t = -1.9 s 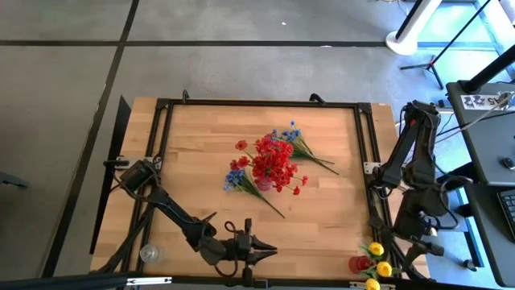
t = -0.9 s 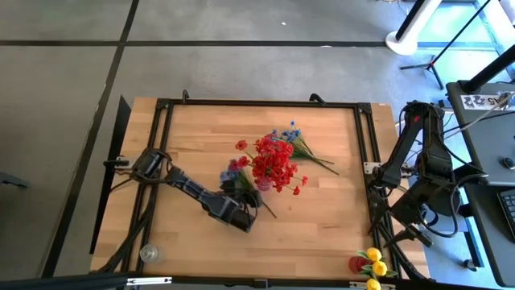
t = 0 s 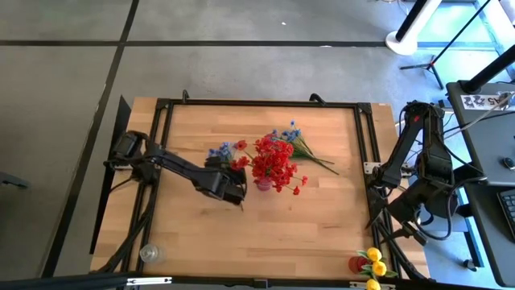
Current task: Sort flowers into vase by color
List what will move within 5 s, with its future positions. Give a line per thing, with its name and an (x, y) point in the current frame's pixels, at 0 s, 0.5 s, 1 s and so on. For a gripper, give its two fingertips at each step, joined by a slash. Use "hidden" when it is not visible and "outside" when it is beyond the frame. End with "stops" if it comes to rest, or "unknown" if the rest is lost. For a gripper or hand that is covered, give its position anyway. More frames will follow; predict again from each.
blue flower bunch: (226, 165) (233, 160) (225, 162) (211, 186) (185, 210) (174, 215) (164, 219) (150, 231) (134, 244) (136, 251) (138, 250)
robot's left gripper: (221, 171)/(230, 170) (231, 165)/(238, 164) (228, 165)/(229, 165) (210, 194)/(210, 195) (191, 221)/(191, 221) (219, 247)/(219, 247) (183, 229)/(182, 229) (138, 238)/(137, 238) (141, 250)/(140, 251) (141, 257)/(141, 258) (140, 257)/(140, 258)
robot's right gripper: (379, 243)/(366, 229) (378, 242)/(365, 228) (367, 224)/(358, 207) (343, 192)/(341, 175) (325, 191)/(325, 173) (311, 194)/(311, 176) (308, 182)/(310, 164) (297, 164)/(302, 149) (294, 162)/(299, 147) (294, 159)/(301, 145) (295, 155)/(302, 142)

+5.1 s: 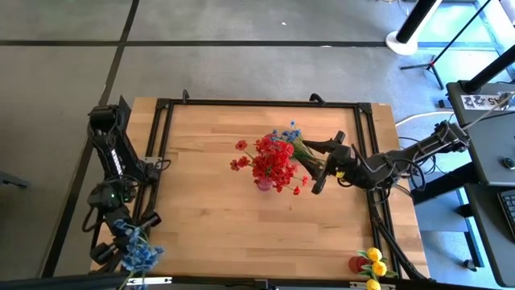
robot's left gripper: (142, 258)/(141, 258) (143, 256)/(143, 256) (144, 239)/(139, 245) (130, 237)/(124, 243) (126, 221)/(118, 227) (151, 196)/(146, 202) (164, 184)/(161, 191) (171, 186)/(169, 194) (174, 188)/(173, 196) (176, 190)/(174, 197) (177, 192)/(175, 200)
robot's right gripper: (295, 155)/(302, 142) (295, 155)/(302, 142) (295, 155)/(302, 142) (295, 156)/(302, 142) (293, 150)/(300, 137) (295, 144)/(303, 131) (304, 126)/(313, 118) (307, 153)/(314, 144) (301, 157)/(304, 152) (301, 151)/(303, 149) (310, 172)/(318, 164)

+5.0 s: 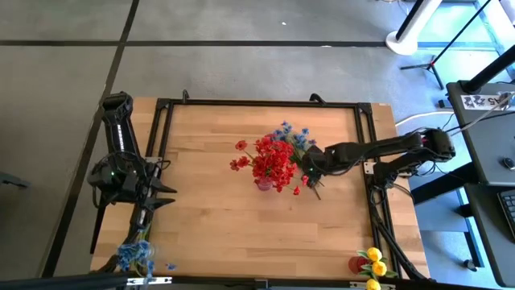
blue flower bunch: (299, 151) (299, 151) (304, 127) (307, 118) (313, 108) (316, 92) (272, 102) (261, 126) (259, 153) (259, 158) (258, 158)
blue flower bunch: (293, 150) (293, 150) (295, 122) (295, 113) (299, 103) (304, 88) (264, 92) (249, 121) (241, 157) (239, 164) (238, 164)
red flowers in pink vase: (270, 164) (270, 164) (268, 164) (267, 172) stops
robot's left gripper: (177, 192)/(175, 200) (177, 199)/(175, 206) (177, 199)/(175, 206) (177, 199)/(175, 206) (177, 199)/(175, 206) (188, 192)/(187, 199) (203, 172)/(204, 179) (208, 166)/(209, 172) (218, 159)/(219, 165) (229, 165)/(231, 170) (229, 160)/(231, 165)
robot's right gripper: (310, 172)/(318, 164) (311, 177)/(315, 173) (317, 150)/(317, 149) (313, 134)/(314, 134) (321, 130)/(322, 129) (329, 116)/(329, 116) (286, 112)/(286, 112) (267, 134)/(267, 133) (263, 142)/(266, 131) (284, 174)/(286, 163) (286, 175)/(288, 169)

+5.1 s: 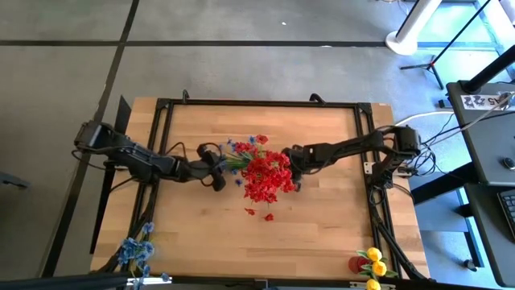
blue flower bunch: (258, 158) (271, 156) (285, 131) (290, 103) (313, 98) (338, 136) (303, 193) (260, 222) (247, 212) (232, 204) (210, 216)
robot's left gripper: (228, 159)/(231, 164) (224, 158)/(226, 162) (223, 159)/(226, 164) (224, 158)/(227, 165) (214, 178)/(209, 192) (204, 196)/(196, 211) (228, 219)/(223, 235) (245, 220)/(242, 235) (252, 213)/(249, 228) (254, 210)/(252, 217) (238, 228)/(238, 229)
robot's right gripper: (286, 174)/(287, 169) (307, 177)/(307, 176) (320, 156)/(320, 156) (300, 127)/(300, 127) (290, 132)/(290, 132) (301, 167)/(301, 166) (284, 220)/(283, 220) (258, 231)/(258, 231) (250, 220)/(250, 220) (249, 219)/(249, 217) (253, 236)/(250, 220)

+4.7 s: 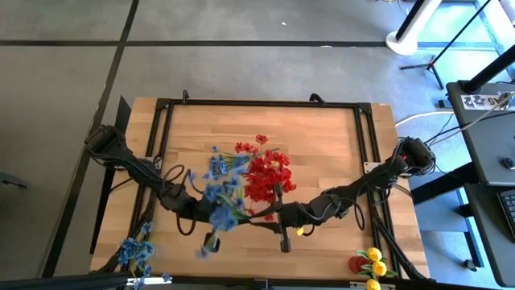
blue flower bunch: (225, 203) (200, 224) (179, 237) (160, 236) (145, 177) (130, 230) (117, 188) (116, 201) (115, 213) (124, 224) (137, 234)
robot's left gripper: (250, 219)/(250, 220) (227, 231)/(226, 231) (183, 252)/(183, 253) (174, 241)/(173, 242) (171, 197)/(171, 198) (144, 230)/(143, 231) (133, 213)/(132, 214) (128, 234)/(127, 235) (128, 239)/(127, 239) (133, 248)/(131, 248) (143, 249)/(141, 250)
robot's right gripper: (249, 222)/(249, 217) (259, 251)/(254, 228) (268, 267)/(260, 241) (262, 258)/(255, 233) (260, 252)/(254, 227) (255, 237)/(255, 213) (254, 219)/(258, 198) (254, 217)/(259, 197) (254, 214)/(260, 195) stops

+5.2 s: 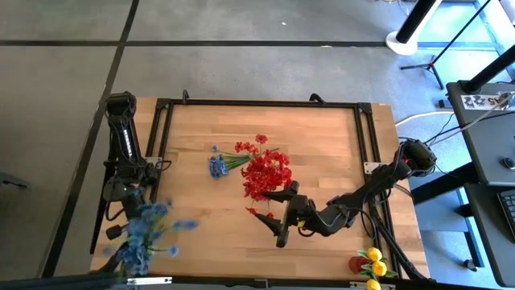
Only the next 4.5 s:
blue flower bunch: (134, 259) (126, 263) stops
blue flower bunch: (147, 230) (147, 230) (147, 230) (146, 230) (145, 230) (143, 230) (145, 233) (145, 234) (146, 239) (146, 244)
robot's left gripper: (150, 247)/(146, 249) (150, 249)/(142, 253) (149, 247)/(142, 251) (151, 245)/(143, 250) (139, 249)/(139, 250) (140, 247)/(139, 248) (143, 236)/(141, 238) (169, 221)/(168, 222) (195, 192)/(195, 194) (203, 182)/(203, 185)
robot's right gripper: (254, 212)/(261, 193) (251, 209)/(257, 190) (251, 209)/(258, 190) (251, 210)/(258, 191) (251, 210)/(258, 191) (251, 210)/(258, 191) (251, 212)/(257, 192) (244, 207)/(248, 184) (237, 139)/(246, 116) (250, 105)/(259, 91)

